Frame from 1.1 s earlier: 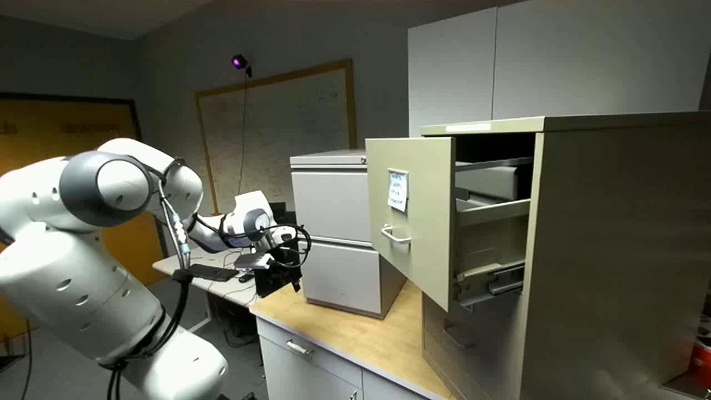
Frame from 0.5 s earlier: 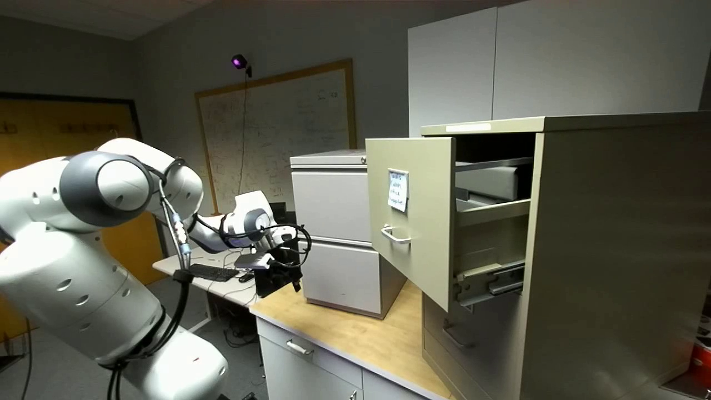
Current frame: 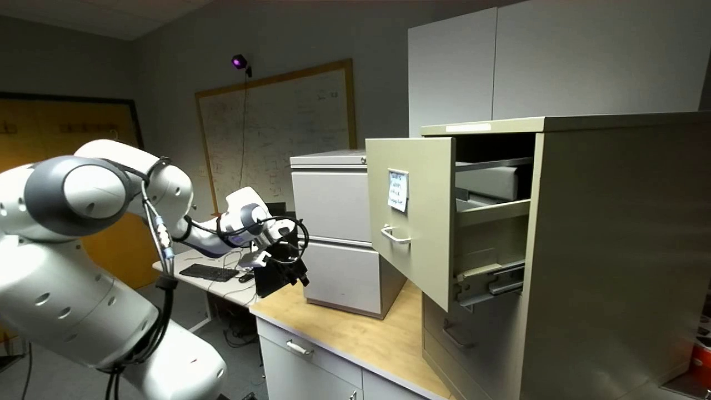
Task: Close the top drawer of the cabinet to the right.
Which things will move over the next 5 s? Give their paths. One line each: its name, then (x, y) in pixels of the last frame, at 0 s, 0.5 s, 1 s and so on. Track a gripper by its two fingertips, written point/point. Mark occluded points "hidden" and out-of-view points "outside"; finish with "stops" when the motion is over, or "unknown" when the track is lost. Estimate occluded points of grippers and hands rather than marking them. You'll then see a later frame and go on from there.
beige filing cabinet drawer with paper label: (444, 218) (444, 218) (444, 218) (444, 218) (444, 218) (444, 218) (447, 217) (452, 216) (463, 213) (475, 211) (482, 209)
black robot gripper: (307, 286)/(304, 283) (307, 277)/(305, 275) (313, 250)/(312, 247) (332, 227)/(331, 224) (350, 212)/(348, 209) (366, 200)/(365, 196) (377, 195)/(376, 192) (386, 194)/(384, 192) (400, 194)/(399, 192) (416, 197)/(415, 194) (425, 198)/(424, 196)

